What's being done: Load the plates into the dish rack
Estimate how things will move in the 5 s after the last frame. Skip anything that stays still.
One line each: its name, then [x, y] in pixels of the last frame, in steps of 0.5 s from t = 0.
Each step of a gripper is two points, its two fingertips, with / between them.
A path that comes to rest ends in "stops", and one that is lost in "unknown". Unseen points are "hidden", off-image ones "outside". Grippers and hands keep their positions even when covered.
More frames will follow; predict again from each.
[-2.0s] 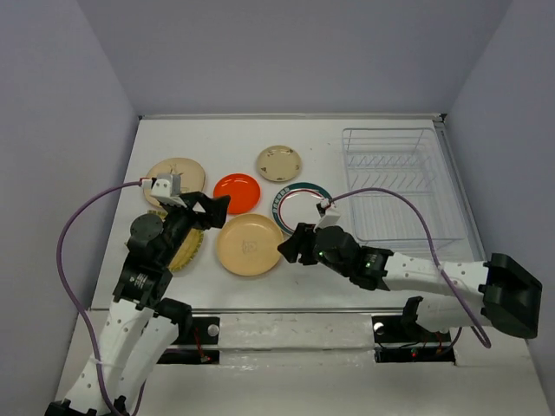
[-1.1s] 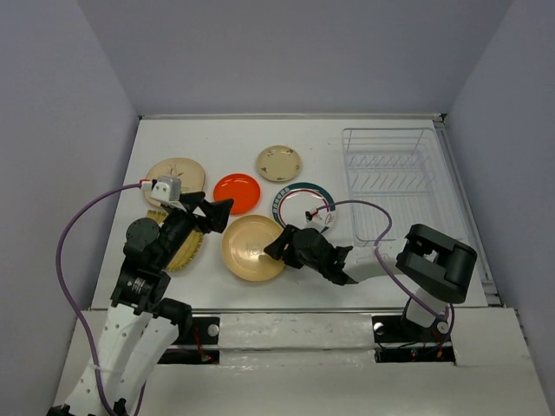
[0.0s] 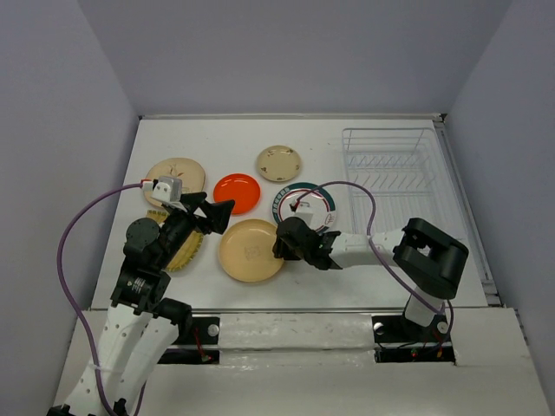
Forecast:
plain yellow plate: [251, 250] [263, 250] [376, 145] [438, 130] [443, 131] [434, 141] [441, 139] [436, 149] [431, 158] stops
robot's left gripper: [207, 192]/[233, 199] [207, 193]/[234, 200] [209, 196]/[235, 207] [213, 203]/[238, 221] [213, 204]/[238, 222] [213, 203]/[238, 222] [214, 204]/[239, 222] [214, 204]/[239, 222] [214, 203]/[239, 221] [222, 203]/[248, 216] [241, 206]/[266, 212]
robot's right gripper: [275, 247]/[284, 248] [295, 240]/[295, 240] [412, 147]/[412, 147] [469, 122]/[469, 122] [465, 118]/[465, 118] [450, 133]/[450, 133] [459, 127]/[459, 127] [454, 138]/[454, 138] [445, 152]/[445, 152] [429, 154]/[450, 152] [420, 140]/[449, 146]

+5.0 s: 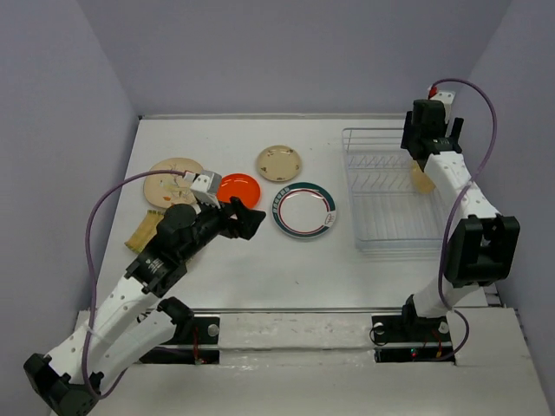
white plate with green rim: [304, 210] [304, 210] [305, 209] [304, 209] [291, 217] [301, 222] [318, 192] [390, 144] hidden hidden [404, 159]
robot's left gripper: [240, 205]/[264, 212] [257, 223]/[276, 218] [266, 214]/[280, 209] [280, 202]/[280, 202] [258, 201]/[258, 201] [267, 214]/[267, 214] [255, 192]/[276, 200] [238, 199]/[264, 207] stops
robot's right gripper: [420, 141]/[449, 146] [373, 159]/[398, 164] [335, 204]/[353, 204] [330, 206]/[345, 206] [313, 210]/[331, 206] [313, 212]/[317, 210] [329, 196]/[329, 196] [425, 126]/[425, 126] [439, 130]/[439, 130] [430, 141]/[430, 141] [415, 153]/[429, 151]

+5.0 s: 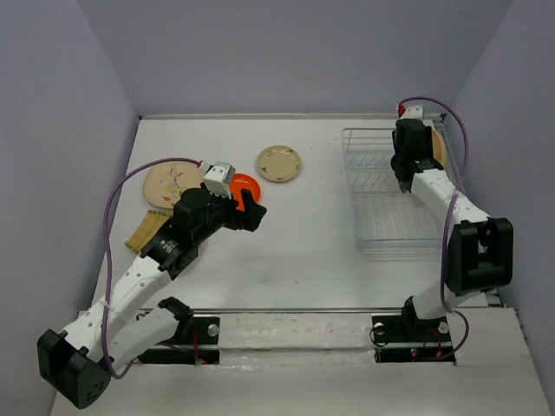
orange plate: [237, 193] [237, 193] [237, 193] [237, 193] [237, 193] [237, 193] [238, 193] [245, 192] [252, 195] [277, 210] [313, 181]
robot's left gripper: [239, 201]/[265, 208] [237, 208]/[261, 206] [230, 211]/[253, 205] [227, 210]/[249, 204] [226, 210]/[248, 204] [218, 206]/[237, 195] [216, 220]/[232, 210] [226, 205]/[228, 203] [226, 205]/[226, 205] [252, 208]/[252, 208] [243, 193]/[265, 198]
robot's right gripper: [414, 153]/[430, 152] [407, 142]/[431, 146] [393, 157]/[418, 158] [412, 160]/[424, 161] [427, 155]/[443, 158] [411, 133]/[433, 139] [379, 167]/[396, 168] [365, 175]/[379, 174] [326, 193]/[342, 190] [295, 203]/[310, 200] [316, 184]/[316, 184]

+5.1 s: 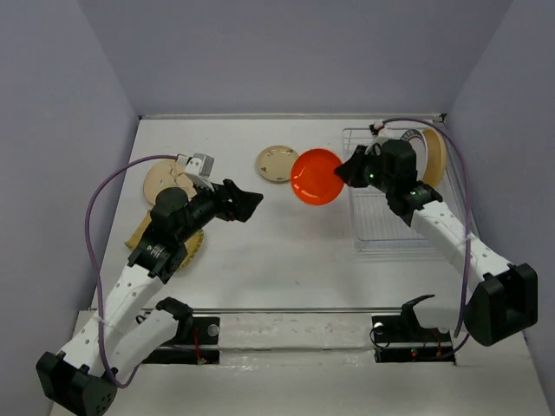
orange plate: [317, 176] hidden hidden [394, 167] stops
small cream patterned plate: [278, 163] [278, 163] [278, 163] [278, 163] [278, 163] [278, 163] [281, 160] [293, 177] [306, 188] [313, 185] [390, 141]
robot's left gripper: [238, 189]/[261, 195] [227, 198]/[253, 204] [229, 198]/[253, 205] [229, 198]/[254, 205] [235, 196]/[259, 194] [253, 176]/[273, 168] [258, 166]/[260, 165] [262, 173]/[262, 173] [272, 199]/[272, 199] [261, 196]/[282, 200] [226, 201]/[254, 208]
robot's right gripper: [336, 169]/[336, 169] [418, 132]/[418, 132] [421, 138]/[421, 138] [404, 149]/[416, 146] [390, 132]/[409, 133] [352, 180]/[367, 180] [345, 189]/[358, 188] [327, 192]/[343, 192] [311, 205]/[321, 205] [330, 187]/[330, 187] [412, 141]/[412, 141]

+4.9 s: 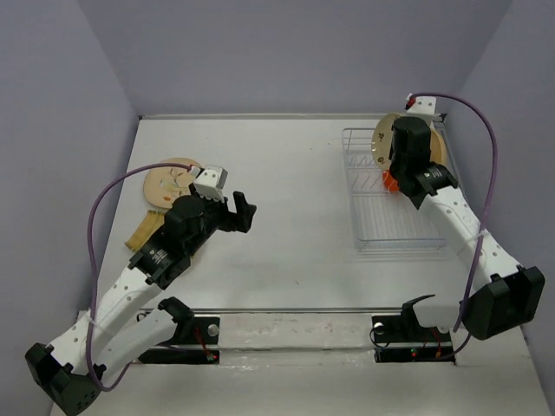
small cream patterned plate: [390, 141] hidden [386, 168] stops
beige plate with bird design: [174, 183] [174, 183] [174, 183] [174, 183] [174, 183] [174, 183] [182, 176] [189, 171] [206, 171] [229, 170] [260, 168]
robot's left gripper: [226, 199]/[254, 206] [224, 202]/[252, 209] [224, 203]/[252, 209] [191, 198]/[218, 192] [142, 193]/[163, 175] [143, 205]/[161, 192] [157, 188]/[159, 186] [164, 177]/[165, 176] [178, 179]/[178, 178] [198, 169]/[198, 169] [216, 174]/[216, 174]
robot's right gripper: [410, 141]/[410, 141] [417, 152]/[417, 152] [392, 158]/[413, 158] [343, 161]/[363, 161] [316, 187]/[333, 184] [312, 190]/[327, 186] [311, 192]/[325, 188] [303, 196]/[318, 192] [272, 191]/[285, 188] [259, 183]/[274, 182] [263, 174]/[267, 173]

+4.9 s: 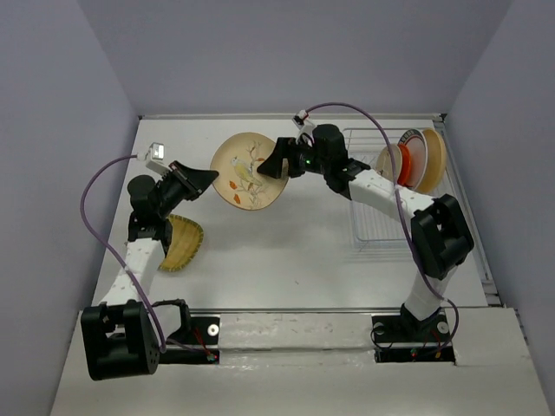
beige plate with bird design: [249, 171] [304, 157] [362, 146] [385, 154] [379, 157] stops
robot's left gripper: [215, 171]/[216, 170] [211, 180]/[225, 178] [218, 187]/[238, 191] [214, 187]/[236, 191] [214, 187]/[236, 191] [215, 187]/[236, 191] [214, 188]/[236, 191] [189, 160]/[216, 163] [173, 170]/[203, 168] stops
robot's right gripper: [258, 170]/[272, 167] [281, 181]/[283, 181] [390, 138]/[393, 139] [404, 148]/[407, 148] [395, 150]/[398, 150] [387, 151]/[403, 152] [367, 132]/[390, 135] [236, 193]/[253, 188] [198, 246]/[210, 244] [194, 246]/[198, 246] [201, 235]/[212, 235]

